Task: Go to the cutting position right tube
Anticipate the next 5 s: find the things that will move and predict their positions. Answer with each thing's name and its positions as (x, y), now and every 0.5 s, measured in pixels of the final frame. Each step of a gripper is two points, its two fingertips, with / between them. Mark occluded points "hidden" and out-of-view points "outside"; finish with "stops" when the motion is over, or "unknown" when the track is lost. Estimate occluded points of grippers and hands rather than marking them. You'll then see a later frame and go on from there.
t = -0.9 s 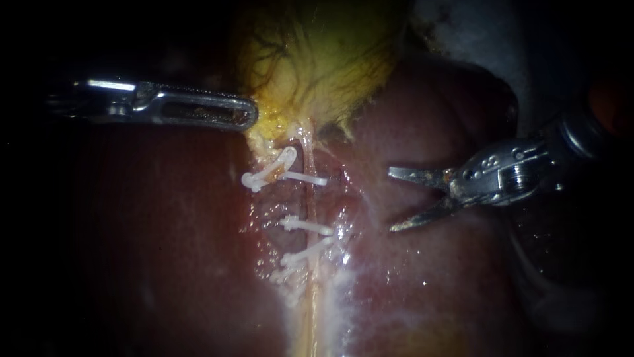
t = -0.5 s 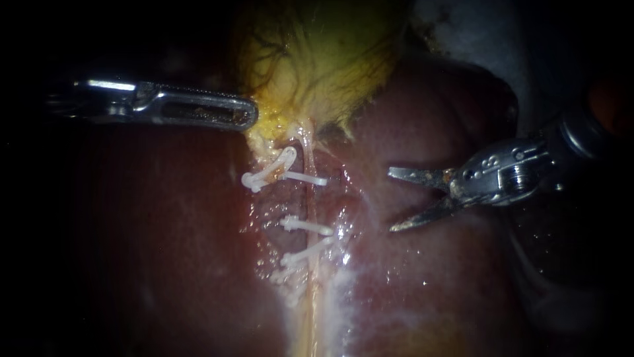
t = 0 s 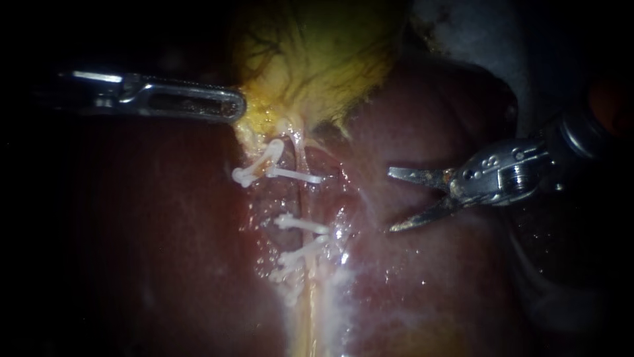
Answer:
yellow-green gallbladder: (313, 58) (292, 52) stops
thin pink tube: (306, 200) (275, 190) (274, 190) (272, 190) stops
looped white clip: (260, 164) (219, 134) stops
white surgical clip: (294, 176) (258, 159) (255, 158) (252, 158) (252, 158) (252, 158) (252, 158) (252, 158) (253, 158) (246, 158) (245, 158)
white surgical clip: (301, 224) (274, 209) (273, 209) stops
white surgical clip: (304, 250) (278, 236) (277, 236) stops
left gripper: (245, 102)/(243, 111) (202, 71)/(200, 80) stops
right gripper: (388, 172)/(389, 230) (388, 172)/(389, 230) (379, 169)/(379, 224) (370, 167)/(370, 217) (344, 168)/(344, 211) (312, 169)/(314, 205) (286, 171)/(290, 198) (260, 178)/(265, 202) (233, 183)/(243, 206) (209, 186)/(223, 208) (201, 189)/(221, 216)

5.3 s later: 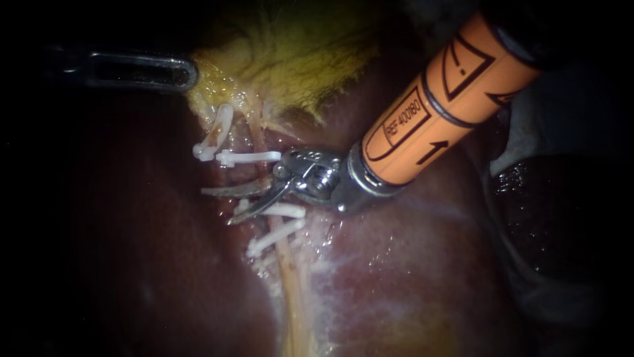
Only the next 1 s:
thin pink tube: (270, 191) (284, 220) (297, 248)
white surgical clip: (248, 158) (251, 145) (255, 133)
white surgical clip: (272, 209) (300, 230) (328, 251)
white surgical clip: (275, 236) (293, 251) (310, 267)
right gripper: (201, 191)/(228, 223) (197, 183)/(213, 202) (194, 174)/(199, 182)

